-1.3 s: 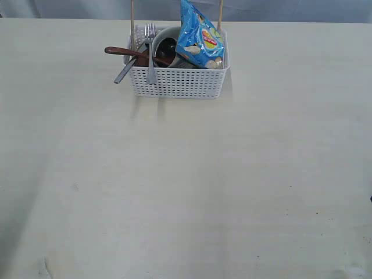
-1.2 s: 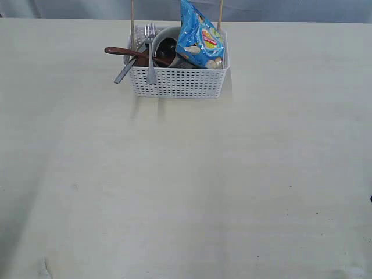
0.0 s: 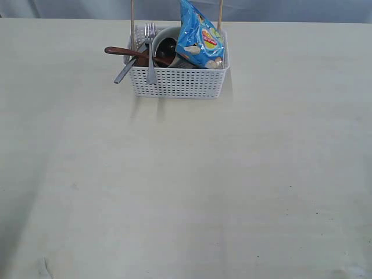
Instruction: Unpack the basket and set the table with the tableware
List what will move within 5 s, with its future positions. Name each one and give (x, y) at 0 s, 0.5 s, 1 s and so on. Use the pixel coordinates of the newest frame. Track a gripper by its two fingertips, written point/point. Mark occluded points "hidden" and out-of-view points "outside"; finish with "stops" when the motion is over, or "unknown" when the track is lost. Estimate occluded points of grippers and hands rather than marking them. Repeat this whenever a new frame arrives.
robot's right gripper: outside outside outside outside outside outside (210, 6)/(232, 10) (215, 5)/(228, 8) (216, 5)/(225, 7) (217, 6)/(219, 7) outside

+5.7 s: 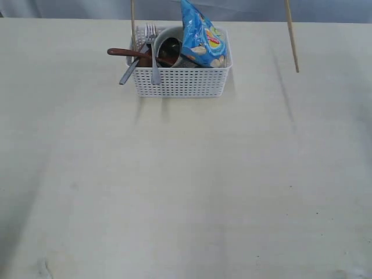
wooden chopstick: (291, 32) (301, 87) (283, 158) (275, 170) (273, 169) (272, 168) stops
robot's right gripper: outside (280, 9)/(284, 10) (269, 111)/(274, 112) (266, 114)/(270, 114) (259, 121)/(263, 121) (249, 117)/(268, 119) (245, 49)/(266, 53) outside outside (246, 0)/outside (253, 19)/(280, 10)

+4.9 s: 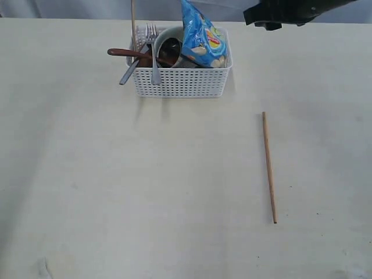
wooden chopstick: (134, 28) (134, 28) (134, 28) (134, 28) (134, 28) (134, 28) (134, 28) (134, 28) (126, 26) (121, 20) (121, 23)
robot's left gripper: outside outside outside outside outside (106, 4)/(134, 2) outside (118, 1)/outside outside outside outside
robot's right gripper: (254, 21)/(280, 12) (254, 21)/(281, 12) (254, 22)/(281, 13) (254, 22)/(281, 13) (253, 22)/(280, 14) (253, 18)/(280, 10) (253, 19)/(280, 10) (252, 20)/(278, 12) (251, 16)/(278, 8) (251, 14)/(278, 6) outside

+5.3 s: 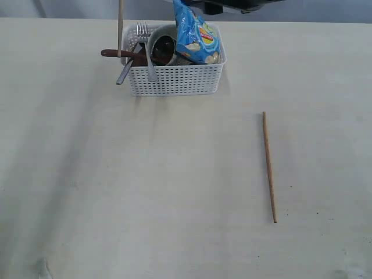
wooden chopstick: (120, 26) (142, 32) (159, 32) (173, 31) (249, 34) (295, 80) (295, 134) (291, 156) (291, 156) (282, 159) (272, 164)
robot's left gripper: outside outside outside outside outside outside (170, 11)/(170, 11) (173, 12)/(173, 12) (173, 11)/(173, 12) (176, 13)/(177, 13) (176, 14)/(177, 14)
robot's right gripper: outside outside outside outside outside (289, 74)/(291, 75) (285, 142)/(286, 142) (280, 159)/(282, 160) (282, 157)/(283, 157) (271, 155)/(294, 158) (273, 137)/(296, 141)

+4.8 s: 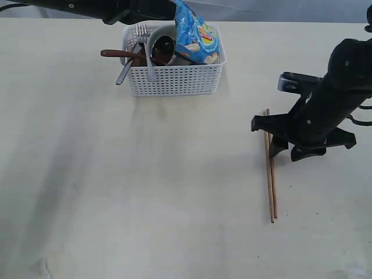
robot's left gripper: (176, 13)/(177, 13) (155, 23)/(155, 24) (113, 3)/(132, 5) (128, 22)/(155, 24) (137, 27)/(169, 32) (134, 41)/(164, 46) (143, 47)/(171, 51) (144, 52)/(166, 55) (149, 52)/(160, 54) (152, 48)/(159, 49) (147, 47)/(153, 48)
robot's right gripper: (271, 153)/(294, 157) (273, 77)/(296, 81) (274, 48)/(298, 49) (274, 44)/(298, 44) (274, 45)/(298, 44) (274, 46)/(298, 46) (274, 46)/(298, 46) (274, 46)/(298, 46) (274, 45)/(298, 45) (274, 44)/(298, 44) (278, 48)/(302, 45)

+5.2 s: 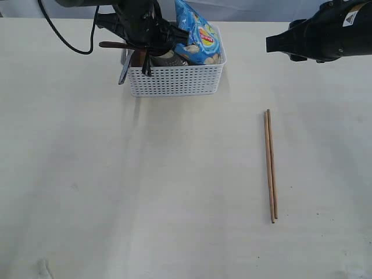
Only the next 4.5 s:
metal fork: (148, 49) (148, 57) (146, 58) (144, 55) (142, 51) (139, 43) (135, 34) (134, 32) (139, 57) (144, 82)
robot's left gripper: (147, 47)/(153, 48) (147, 47)/(153, 49) (142, 50)/(154, 52) (142, 55)/(149, 57) (144, 56)/(146, 57) (146, 45)/(148, 45) (145, 38)/(147, 39) (135, 23)/(137, 23) (127, 18)/(129, 19) (121, 78)/(122, 80)
robot's right gripper: (279, 46)/(303, 42) (279, 46)/(303, 42) (279, 46)/(303, 42) (279, 46)/(303, 42) (279, 46)/(303, 42) (279, 45)/(303, 42) (279, 45)/(303, 42) (279, 45)/(303, 41) (279, 46)/(303, 42) (282, 62)/(305, 55)

